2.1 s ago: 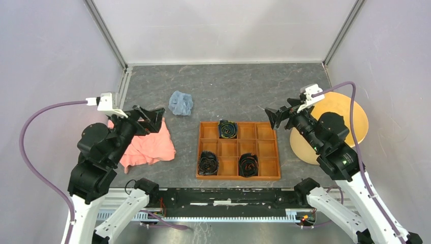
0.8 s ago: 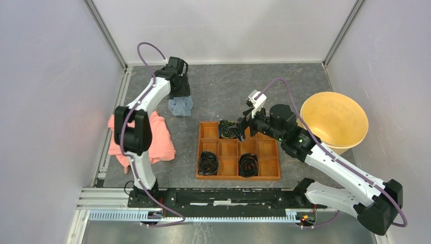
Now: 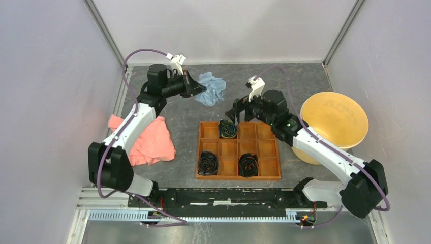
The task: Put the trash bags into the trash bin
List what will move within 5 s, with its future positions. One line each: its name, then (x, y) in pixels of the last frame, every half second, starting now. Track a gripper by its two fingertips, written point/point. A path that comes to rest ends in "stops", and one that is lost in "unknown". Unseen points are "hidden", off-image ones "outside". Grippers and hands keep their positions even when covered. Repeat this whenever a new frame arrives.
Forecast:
light blue plastic trash bag: (210, 89) (213, 86) (217, 86) (222, 89) (213, 100) (211, 101) (202, 92) (180, 95) (186, 96) stops
robot's left gripper: (206, 89)/(206, 89) (208, 87)/(208, 87) (205, 86)/(205, 86) (200, 85)/(202, 85) (194, 87)/(206, 87) (199, 88)/(199, 88) (183, 78)/(183, 78) stops
robot's right gripper: (226, 113)/(241, 104) (218, 98)/(224, 96) (233, 95)/(233, 95) (239, 97)/(239, 97) (228, 104)/(228, 104) (231, 101)/(231, 101) (235, 100)/(247, 94) (224, 107)/(240, 95) (191, 121)/(205, 113) (189, 107)/(203, 105) (190, 116)/(203, 114)

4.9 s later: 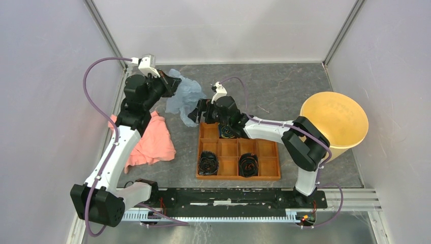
light blue plastic trash bag: (185, 96) (189, 96) (188, 96) (187, 101) (185, 100) (194, 93) (208, 99) (208, 101) (205, 101) (202, 103) (194, 99)
robot's left gripper: (180, 79)/(180, 79) (171, 79)/(171, 79) (169, 82)/(169, 82) (173, 82)/(173, 82) (170, 81)/(170, 81) (155, 82)/(170, 76) (164, 94)/(174, 85) (181, 106)/(187, 95) (190, 106)/(193, 95) (192, 103)/(194, 95) (182, 85)/(182, 85)
robot's right gripper: (190, 115)/(204, 114) (209, 111)/(209, 111) (216, 104)/(221, 102) (204, 125)/(214, 109) (198, 114)/(199, 112) (206, 94)/(206, 94) (211, 106)/(211, 106) (210, 107)/(210, 107) (205, 113)/(205, 113) (204, 120)/(204, 120) (207, 112)/(207, 112)

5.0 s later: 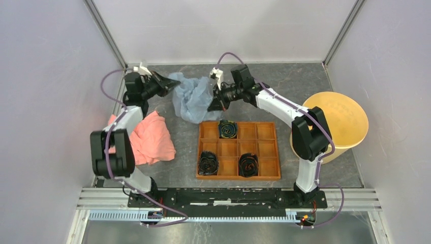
light blue plastic trash bag: (194, 98) (196, 92) (185, 99) (184, 99) (184, 100) (193, 95) (201, 82) (201, 85) (202, 84) (201, 82) (199, 79)
robot's left gripper: (181, 83)/(181, 83) (173, 79)/(173, 79) (174, 80)/(174, 80) (173, 81)/(173, 81) (173, 82)/(173, 82) (172, 84)/(172, 84) (166, 81)/(166, 81) (163, 29)/(163, 29) (172, 98)/(172, 98) (153, 38)/(153, 38) (175, 115)/(175, 115)
robot's right gripper: (208, 110)/(208, 110) (222, 114)/(226, 111) (217, 111)/(226, 106) (211, 110)/(220, 105) (211, 113)/(217, 109) (234, 85)/(234, 85) (244, 80)/(244, 80) (266, 35)/(266, 35) (231, 83)/(231, 83) (269, 52)/(269, 52) (228, 94)/(228, 94)

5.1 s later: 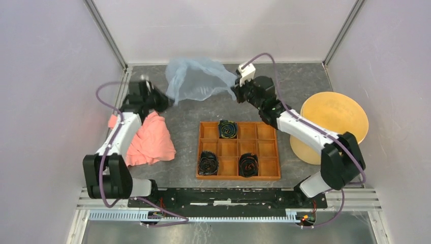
light blue plastic trash bag: (199, 79) (185, 66) (184, 55) (194, 58) (199, 74) (205, 108) (190, 103) (181, 60) (173, 71) (164, 80) (162, 79)
robot's left gripper: (176, 102)/(176, 102) (97, 78)/(97, 78) (173, 87)/(173, 87) (123, 57)/(123, 57) (172, 81)/(172, 81) (139, 56)/(139, 56) (146, 53)/(146, 53) (138, 55)/(138, 55) (140, 66)/(140, 66) (144, 75)/(144, 75) (144, 74)/(144, 74)
robot's right gripper: (231, 88)/(231, 88) (291, 60)/(291, 60) (226, 91)/(226, 91) (283, 64)/(283, 64) (233, 77)/(233, 77) (262, 62)/(262, 62) (243, 55)/(243, 55) (237, 60)/(238, 60) (228, 76)/(238, 69) (220, 102)/(233, 90) (235, 140)/(248, 127)

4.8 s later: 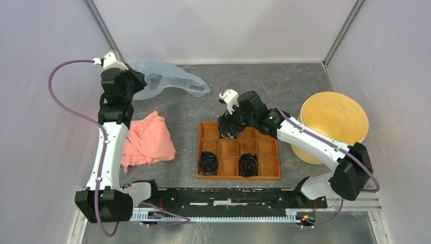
orange compartment tray: (238, 150) (238, 150) (238, 150) (239, 146) (238, 126) (239, 104) (240, 101) stops
yellow trash bin: (330, 127) (330, 127) (330, 127) (330, 127) (330, 127) (330, 127) (330, 127) (329, 127) (323, 126) (268, 128) (245, 129)
robot's right gripper: (223, 131)/(235, 117) (248, 139)/(264, 130) (248, 133)/(266, 128) (244, 123)/(261, 123) (241, 102)/(258, 105) (245, 80)/(261, 83) (247, 69)/(266, 68) (284, 99)/(307, 97) (293, 119)/(296, 118) (249, 140)/(249, 140) (224, 158)/(227, 148)

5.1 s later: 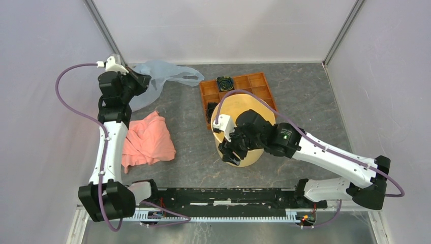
light blue plastic trash bag: (158, 80) (153, 87) (155, 102) (160, 111) (160, 107) (158, 92) (204, 65) (191, 75) (212, 91) (229, 94) (245, 97)
robot's left gripper: (150, 76)/(150, 76) (148, 50)/(148, 50) (149, 49)/(149, 49) (148, 49)/(148, 49) (147, 45)/(147, 45) (139, 29)/(139, 29) (121, 15)/(121, 15) (143, 19)/(143, 19) (217, 35)/(217, 35) (253, 40)/(253, 40) (257, 37)/(257, 37)
robot's right gripper: (223, 159)/(227, 146) (217, 115)/(234, 96) (217, 65)/(237, 61) (212, 75)/(230, 75) (219, 85)/(232, 83) (224, 58)/(224, 58) (292, 51)/(292, 51) (272, 71)/(272, 71) (277, 78)/(277, 78) (294, 85)/(294, 85) (292, 89)/(292, 89)

